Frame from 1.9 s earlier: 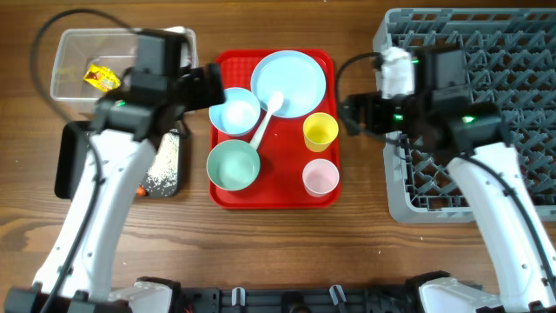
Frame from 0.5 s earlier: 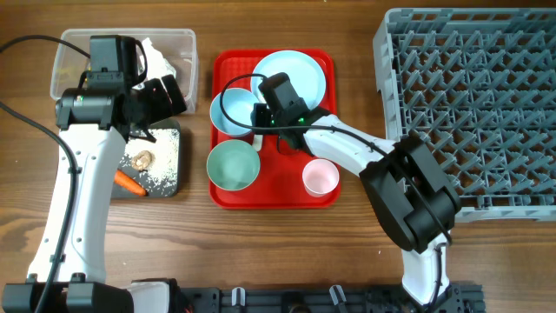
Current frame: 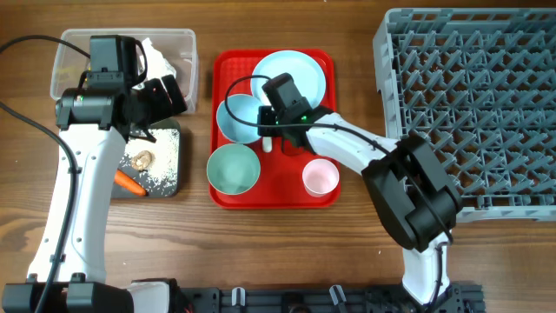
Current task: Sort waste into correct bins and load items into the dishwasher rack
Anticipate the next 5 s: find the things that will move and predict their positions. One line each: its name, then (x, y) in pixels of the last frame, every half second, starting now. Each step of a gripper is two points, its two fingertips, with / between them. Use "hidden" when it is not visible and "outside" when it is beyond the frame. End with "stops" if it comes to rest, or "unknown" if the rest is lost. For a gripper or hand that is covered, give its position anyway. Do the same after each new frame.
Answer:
light blue bowl: (241, 118) (242, 121) (242, 121) (266, 93) (289, 66) (402, 19) (435, 19) (430, 34) (418, 49) (411, 57) (411, 57)
robot's right gripper: (262, 120)/(272, 120) (264, 108)/(285, 109) (259, 116)/(273, 116) (263, 121)/(264, 121) (278, 103)/(279, 103) (447, 13)/(448, 13) (463, 19)/(463, 19) (439, 29)/(440, 28) (414, 49)/(446, 30) (380, 28)/(415, 14) (282, 98)/(323, 78)

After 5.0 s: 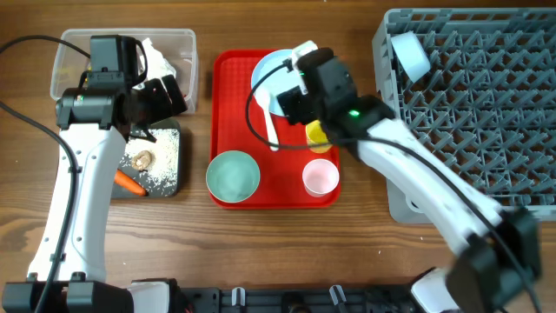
green bowl: (233, 177) (233, 177) (262, 142) (295, 103) (405, 59) (453, 82) (453, 87) (451, 89) (453, 93) (463, 93) (458, 94)
robot's right gripper: (282, 98)/(323, 78) (255, 155)/(279, 149) (255, 173)/(263, 172) (267, 161)/(268, 161) (447, 63)/(447, 64) (490, 91)/(491, 91) (475, 92)/(475, 92) (466, 90)/(466, 90) (470, 91)/(470, 91) (475, 90)/(475, 90) (462, 85)/(462, 85)

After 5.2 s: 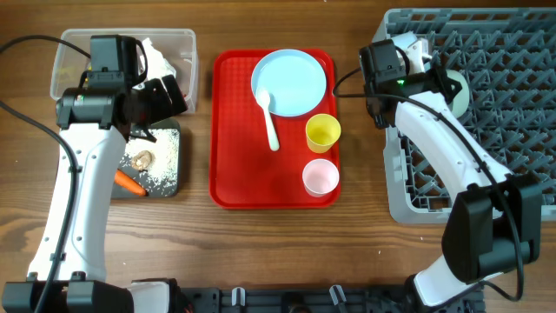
green bowl: (450, 94) (452, 93) (453, 95) (447, 100) (435, 106) (425, 114) (418, 125) hidden hidden (416, 130) (416, 130)
robot's right gripper: (459, 86)/(459, 86) (460, 86)/(460, 86) (459, 85)/(459, 85) (450, 92)/(460, 84) (422, 94)/(434, 82) (413, 100)/(427, 86) (396, 103)/(419, 86) (331, 75)/(360, 60) (297, 90)/(318, 83) (259, 106)/(279, 99) (256, 126)/(271, 122)

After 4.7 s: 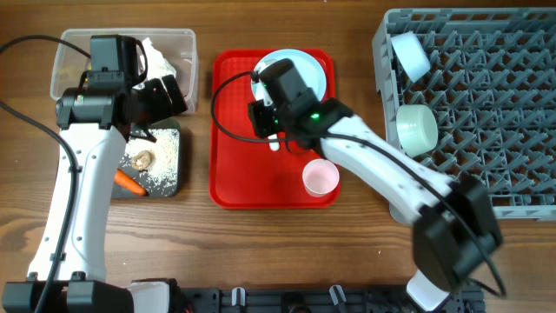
white spoon: (268, 118) (255, 122) (255, 122) (255, 122) (256, 123) (320, 103) (405, 133) (460, 193) hidden hidden hidden
robot's right gripper: (251, 113)/(269, 107) (259, 126)/(274, 123) (254, 124)/(268, 122) (250, 123)/(261, 122) (253, 124)/(254, 124) (288, 95)/(289, 95) (462, 144)/(463, 144) (457, 189)/(458, 190) (462, 189)/(462, 190) (469, 190)/(469, 191) (457, 172)/(464, 207)

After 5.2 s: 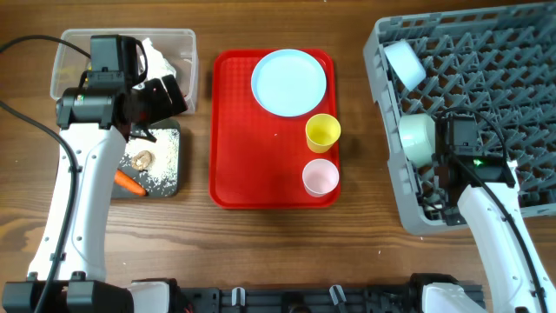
white spoon: hidden (476, 210) (476, 210) hidden (474, 210) (469, 209) (465, 208) (461, 206) (456, 204) (450, 201) (450, 201)
robot's right gripper: (454, 168)/(466, 212) (434, 126)/(470, 159) (352, 104)/(393, 109) (325, 76)/(362, 74) (333, 73)/(371, 71) (335, 68)/(373, 65) (339, 57)/(379, 55) (340, 55)/(379, 53) (344, 51)/(383, 50) (339, 40)/(380, 41) (309, 40)/(350, 42)

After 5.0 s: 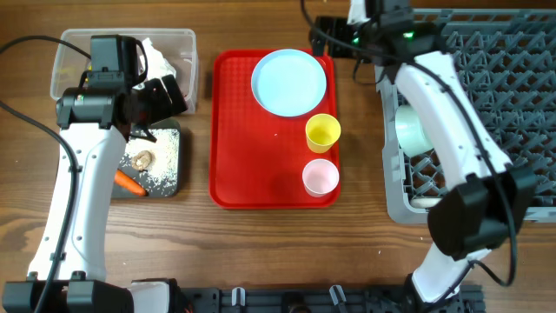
light blue plate: (288, 83) (288, 83) (288, 83) (283, 84) (286, 78) (332, 46) (443, 3) (467, 16) (471, 27) (465, 35) (448, 41)
robot's right gripper: (309, 40)/(350, 42) (309, 63)/(338, 68) (306, 90)/(329, 95) (317, 90)/(318, 90) (321, 77)/(321, 77) (364, 37)/(365, 37) outside outside outside (511, 4)/(511, 4) (491, 15)/outside

